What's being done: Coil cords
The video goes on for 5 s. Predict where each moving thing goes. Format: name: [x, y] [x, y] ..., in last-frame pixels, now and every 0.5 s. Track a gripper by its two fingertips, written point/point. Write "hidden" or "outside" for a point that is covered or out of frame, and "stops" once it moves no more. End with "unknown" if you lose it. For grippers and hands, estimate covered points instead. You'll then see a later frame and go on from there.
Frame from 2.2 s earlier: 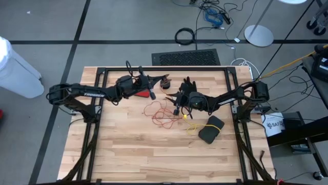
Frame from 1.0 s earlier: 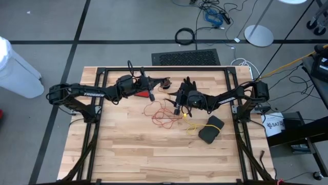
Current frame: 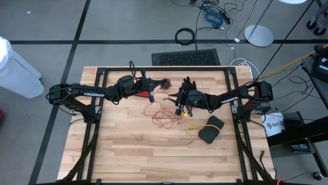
dark red cord winder: [167, 85] [167, 85] [166, 87] [164, 91] [162, 90] [161, 89] stops
robot's left gripper: [163, 81]/[163, 81] [163, 81]/[163, 81] [164, 83]/[164, 83] [162, 88]/[162, 88] [159, 84]/[159, 84] [160, 85]/[160, 85] [161, 87]/[161, 87] [162, 88]/[162, 88] [162, 89]/[162, 89] [159, 90]/[159, 90] [158, 87]/[158, 87]
robot's right gripper: [168, 98]/[169, 95] [168, 98]/[168, 97] [171, 93]/[171, 93] [173, 90]/[173, 90] [172, 91]/[172, 91] [168, 96]/[168, 93] [164, 94]/[165, 91] [161, 93]/[162, 89] [162, 91]/[162, 91] [165, 89]/[165, 89] [165, 90]/[165, 90]

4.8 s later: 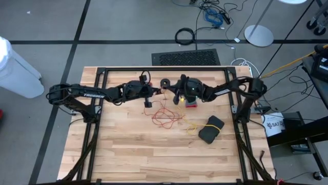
dark red cord winder: [158, 92] [160, 89] [162, 86] [164, 84] [169, 80] [171, 81] [170, 82] [168, 84] [166, 86] [164, 88] [158, 94]
robot's left gripper: [158, 89]/[158, 89] [158, 85]/[158, 85] [158, 84]/[158, 84] [164, 80]/[164, 80] [167, 76]/[167, 76] [170, 79]/[170, 79] [167, 79]/[167, 79] [166, 79]/[166, 79] [166, 80]/[166, 80] [162, 84]/[162, 84] [159, 92]/[159, 92]

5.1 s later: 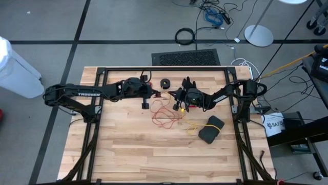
dark red cord winder: [157, 95] [162, 90] [167, 85] [170, 80] [173, 80] [169, 85] [166, 89] [165, 91] [165, 92] [163, 94] [160, 98]
robot's left gripper: [158, 92]/[158, 92] [156, 87]/[156, 87] [166, 83]/[166, 83] [168, 77]/[168, 77] [170, 78]/[170, 78] [169, 82]/[169, 82] [164, 87]/[164, 87] [164, 88]/[164, 88] [163, 89]/[163, 89] [162, 90]/[162, 90] [160, 96]/[160, 96]
robot's right gripper: [168, 92]/[168, 92] [168, 90]/[168, 90] [166, 90]/[166, 90] [166, 89]/[166, 89] [167, 87]/[167, 87] [168, 90]/[168, 89] [166, 96]/[167, 94] [168, 101]/[168, 99] [169, 103]/[170, 101] stops

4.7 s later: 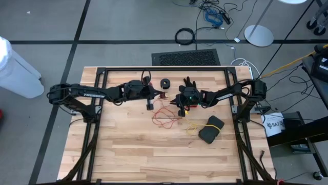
dark red cord winder: [162, 96] [159, 100] [160, 97] [163, 90] [168, 87] [171, 84] [172, 81] [172, 81] [171, 84] [172, 84] [168, 88]
robot's left gripper: [162, 92]/[162, 92] [159, 98]/[159, 98] [158, 95]/[158, 95] [163, 88]/[163, 88] [169, 85]/[169, 85] [170, 80]/[170, 80] [171, 78]/[171, 78] [170, 78]/[170, 78] [169, 81]/[169, 81] [169, 81]/[169, 81] [166, 84]/[166, 84]
robot's right gripper: [170, 103]/[170, 102] [171, 102]/[171, 102] [169, 100]/[169, 100] [166, 98]/[166, 98] [165, 92]/[165, 92] [167, 89]/[167, 89] [166, 90]/[167, 89] [167, 92]/[168, 91] [166, 96]/[166, 95] [167, 94]/[167, 94] [170, 90]/[170, 90]

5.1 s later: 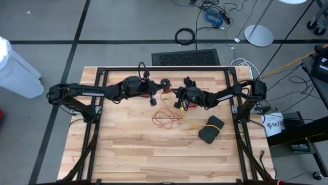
dark red cord winder: [167, 89] [159, 92] [164, 88] [165, 88] [165, 87] [168, 86] [168, 83] [168, 79] [167, 75] [164, 76] [165, 79]
robot's left gripper: [165, 86]/[165, 86] [159, 89]/[159, 89] [163, 86]/[163, 86] [164, 86]/[164, 86] [165, 85]/[165, 85] [168, 83]/[168, 83] [167, 80]/[167, 80] [168, 76]/[168, 76] [163, 71]/[163, 71] [161, 72]/[161, 72] [162, 75]/[162, 75]
robot's right gripper: [171, 89]/[171, 89] [171, 90]/[171, 90] [168, 91]/[168, 91] [167, 92]/[167, 92] [164, 91]/[164, 91] [163, 91]/[163, 91] [165, 91]/[165, 90] [166, 91]/[167, 88] [165, 93]/[166, 90] [162, 98]/[162, 95] [162, 97]/[163, 94]

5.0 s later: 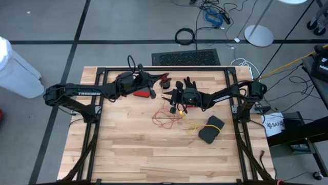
dark red cord winder: [165, 79] [167, 81] [167, 82] [167, 90] [160, 94] [158, 95] [161, 90] [164, 85] [169, 81] [171, 82] [171, 85]
robot's left gripper: [162, 75]/[162, 75] [163, 78]/[163, 78] [164, 79]/[164, 79] [165, 86]/[165, 86] [161, 93]/[161, 93] [154, 92]/[154, 92] [155, 91]/[155, 91] [163, 83]/[163, 83] [166, 77]/[166, 77] [170, 77]/[170, 77] [169, 82]/[169, 82]
robot's right gripper: [162, 97]/[163, 94] [162, 97]/[163, 93] [162, 96]/[163, 95] [165, 91]/[165, 91] [166, 90]/[166, 90] [166, 91]/[166, 91] [165, 92]/[165, 92] [162, 91]/[162, 91] [164, 87]/[164, 87] [166, 86]/[166, 86] [171, 85]/[171, 85]

